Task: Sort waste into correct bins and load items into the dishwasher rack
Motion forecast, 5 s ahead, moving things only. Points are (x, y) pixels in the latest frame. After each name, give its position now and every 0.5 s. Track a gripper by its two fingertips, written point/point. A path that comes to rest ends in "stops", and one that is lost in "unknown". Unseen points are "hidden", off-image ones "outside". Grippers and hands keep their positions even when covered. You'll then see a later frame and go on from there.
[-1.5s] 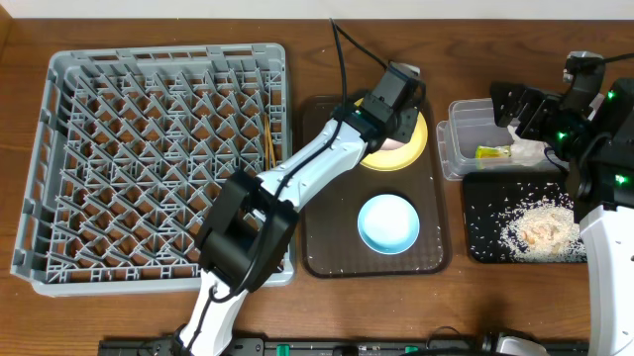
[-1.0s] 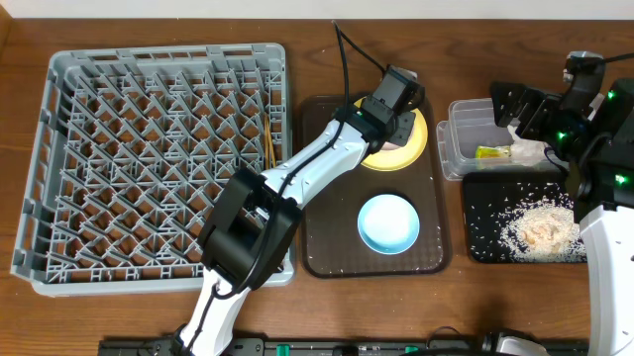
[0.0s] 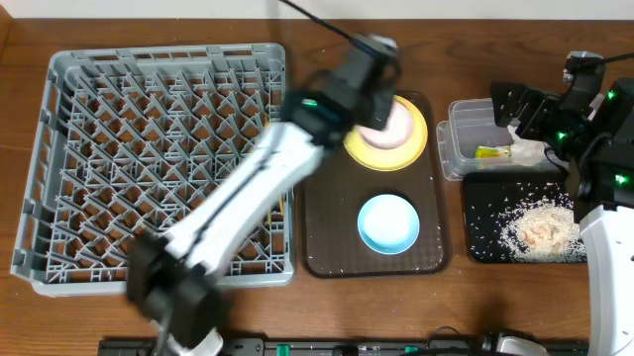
robot's left gripper: (369, 90)/(370, 91) (272, 56)/(272, 56) (273, 78)/(273, 77) (271, 84)/(271, 83) (265, 88)/(265, 86) (262, 91)/(262, 90) (268, 93)/(268, 92) (277, 96)/(277, 95) (271, 94)/(272, 94) stops

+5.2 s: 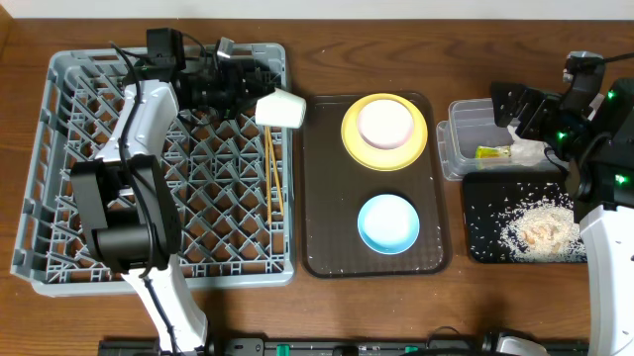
white cup: (280, 109) (268, 128) (265, 132) stops
light blue bowl: (388, 223) (388, 223) (388, 223) (388, 223) (388, 223) (388, 223) (388, 223) (384, 222) (356, 195) (303, 161) (268, 156)
wooden chopsticks: (272, 168) (271, 182) (270, 185) (270, 185) (270, 185) (270, 185) (270, 185) (270, 185) hidden (270, 185) (270, 185)
robot's left gripper: (270, 95)/(271, 94) (251, 115)/(257, 109) (237, 115)/(250, 107) (251, 113)/(272, 109) (327, 196)/(347, 201) (344, 205)/(359, 209) (394, 229)/(410, 238) (397, 232)/(412, 240) (395, 210)/(397, 211) (298, 131)/(299, 130) (273, 138)/(273, 136)

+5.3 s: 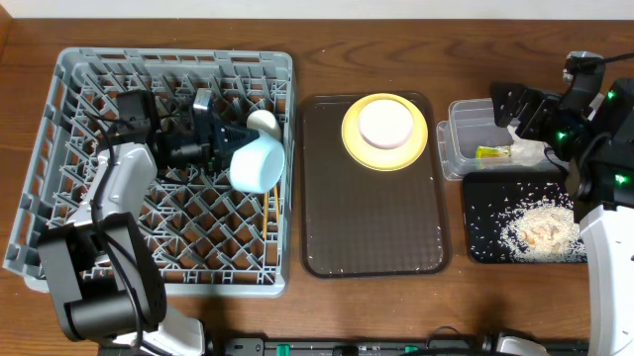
pink bowl: (385, 124) (385, 124) (385, 124) (385, 124) (385, 124) (380, 131) (371, 143) (371, 143) hidden (369, 142) (338, 128)
yellow plate: (384, 132) (384, 132) (384, 132) (384, 132) (384, 132) (378, 140) (369, 153) stops
robot's left gripper: (258, 137)/(259, 134) (246, 144)/(252, 128) (213, 125)/(228, 109) (270, 137)/(291, 133) (358, 142)/(363, 143) (353, 158)/(358, 159) (359, 190)/(368, 192) (372, 155)/(394, 162) (381, 148)/(402, 156) (387, 151)/(394, 154) (384, 144)/(385, 144)

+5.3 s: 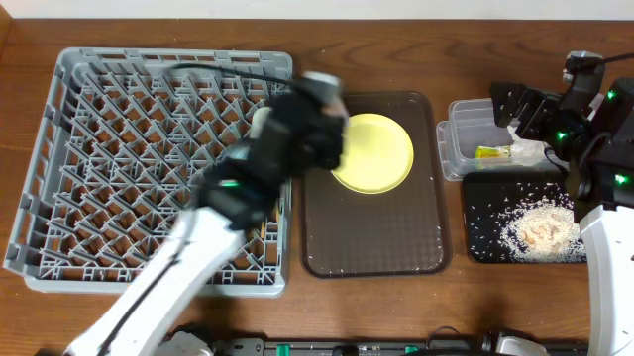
pink bowl: (319, 119) (256, 121) (237, 107) (234, 90) (235, 90) (235, 90) (234, 91) (227, 93) (215, 93) stops
robot's left gripper: (333, 115)/(334, 116) (240, 104)/(241, 104) (226, 64)/(226, 63) (211, 65)/(210, 63) (210, 74)/(205, 60) (182, 63)/(180, 59) (264, 77)/(264, 73) (238, 75)/(240, 71) (208, 77)/(212, 72) (184, 81)/(191, 78) (187, 102)/(194, 99)

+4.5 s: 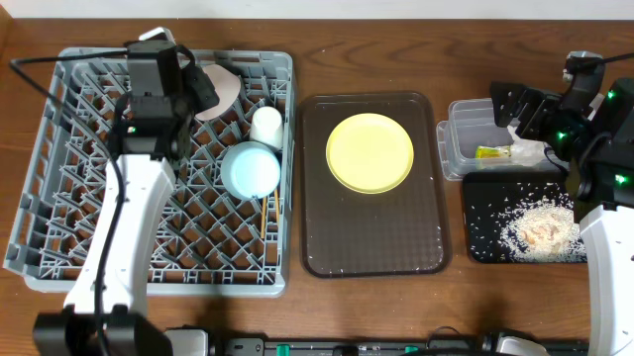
pink bowl: (215, 93) (215, 93) (223, 89) (228, 95) stops
yellow plate: (369, 153) (369, 153) (369, 153) (369, 153) (369, 153) (370, 156) (373, 164) (350, 132) (254, 107) (155, 97) (175, 114)
robot's left gripper: (184, 81)/(191, 78) (187, 102)/(194, 99) (199, 117)/(208, 113) (196, 97)/(217, 89) (298, 143)/(323, 143) (319, 155)/(342, 156) (325, 168)/(332, 168) (320, 131)/(321, 131) (186, 73)/(187, 74) (125, 78)/(126, 79) (149, 90)/(150, 91)

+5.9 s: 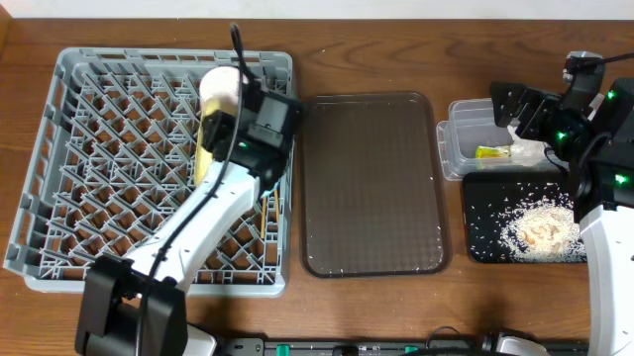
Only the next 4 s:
robot's left gripper: (205, 122)/(224, 129) (240, 133)/(274, 142) (262, 168)/(289, 170) (268, 202)/(284, 202) (281, 205)/(291, 205) (281, 201)/(304, 202) (256, 171)/(300, 171) (222, 162)/(273, 158) (220, 162)/(272, 158)

